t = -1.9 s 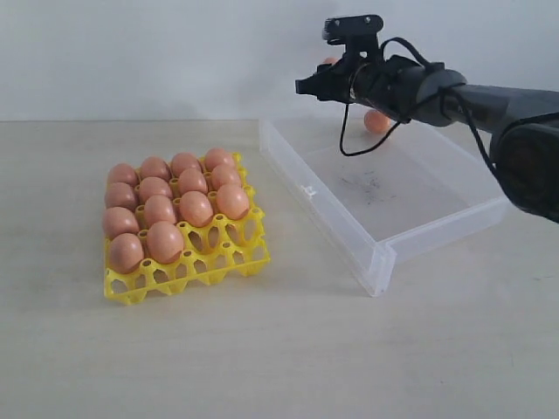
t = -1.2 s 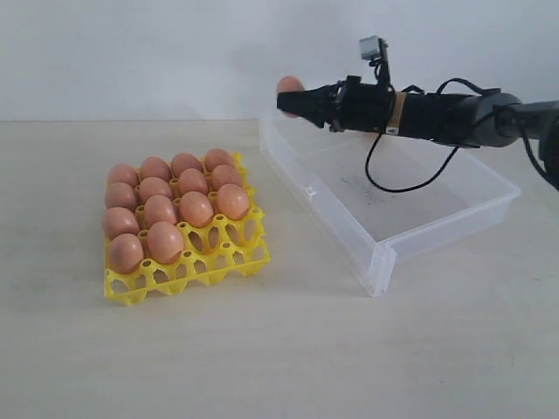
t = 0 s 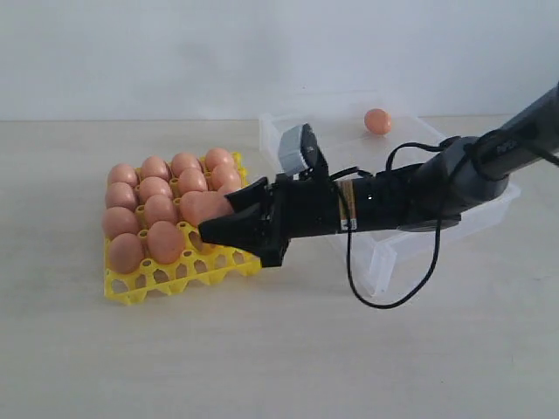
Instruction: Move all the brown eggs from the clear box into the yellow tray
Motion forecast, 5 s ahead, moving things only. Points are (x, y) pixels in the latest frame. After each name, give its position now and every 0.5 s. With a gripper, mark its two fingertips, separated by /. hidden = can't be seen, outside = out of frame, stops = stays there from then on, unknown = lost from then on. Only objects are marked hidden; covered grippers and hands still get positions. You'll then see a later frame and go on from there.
brown egg: (212, 214) (202, 222) (198, 226) (216, 222) (220, 218) stops
yellow egg tray: (183, 230) (184, 229) (186, 229) (192, 224) stops
robot's right gripper: (200, 231)/(210, 211) (178, 233)/(198, 218) (188, 241)/(209, 228) (195, 218)/(229, 195) (229, 222)/(229, 222) (227, 231)/(228, 231) (273, 149)/(273, 149) (420, 47)/(420, 47) (416, 91)/(428, 86) (373, 109)/(397, 99) (358, 90)/(381, 82)

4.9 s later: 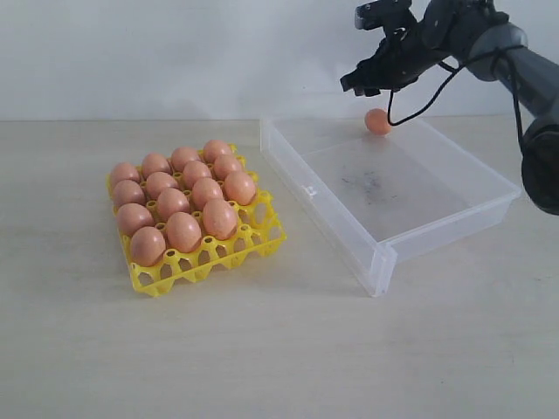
brown egg: (377, 121) (377, 121) (369, 116) (360, 111) (349, 104) (338, 94) hidden hidden (327, 12) (261, 46) (332, 63)
robot's right gripper: (358, 89)/(382, 81) (361, 107)/(385, 100) (370, 125)/(393, 119) (368, 129)/(389, 125) (320, 81)/(340, 82) (340, 80)/(364, 65) (309, 22)/(336, 26) (336, 16)/(362, 14) outside (260, 45)/(270, 44) (288, 72)/(304, 71)

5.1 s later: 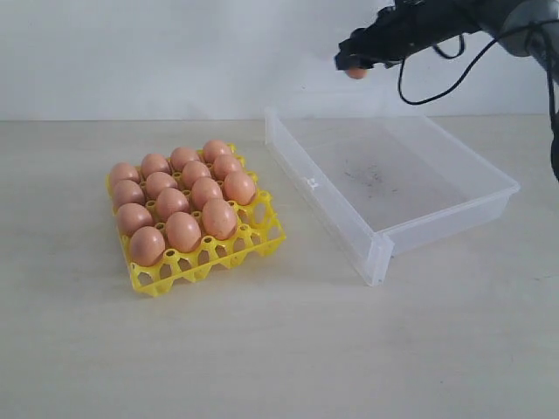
brown egg: (355, 65) hidden hidden hidden hidden hidden hidden (309, 116) (272, 177) (252, 211) (255, 207)
robot's right gripper: (343, 61)/(363, 57) outside outside outside outside outside outside (293, 117)/(304, 116) (227, 225)/(241, 217) (239, 212)/(257, 200) (240, 213)/(257, 201)

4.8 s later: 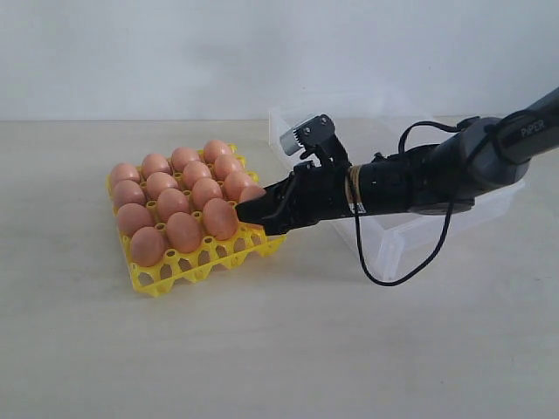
brown egg: (220, 219) (221, 220) (222, 221) (223, 222) (217, 225) (212, 227) stops
brown egg: (254, 207) (255, 208) (256, 209) (257, 210) (251, 214) (247, 217) stops
robot's right gripper: (241, 211)/(259, 198) (241, 214)/(259, 203) (239, 221)/(261, 207) (237, 203)/(261, 188) (256, 230)/(259, 227) (252, 223)/(252, 223) (248, 226)/(248, 225) (251, 223)/(251, 223) (249, 237)/(249, 237) (230, 202)/(230, 202) (318, 106)/(318, 106)

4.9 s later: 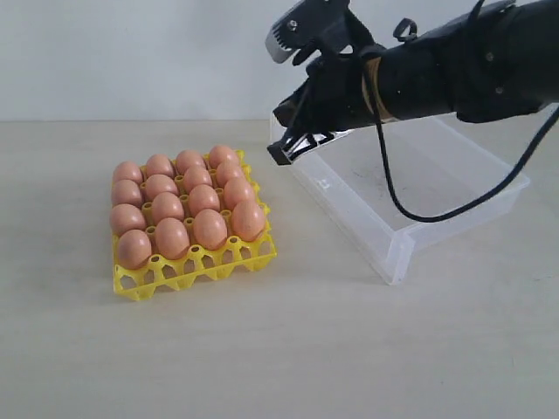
robot's right gripper: (279, 110)/(279, 110) (509, 86)/(509, 86) outside (489, 238)/(489, 238) stops

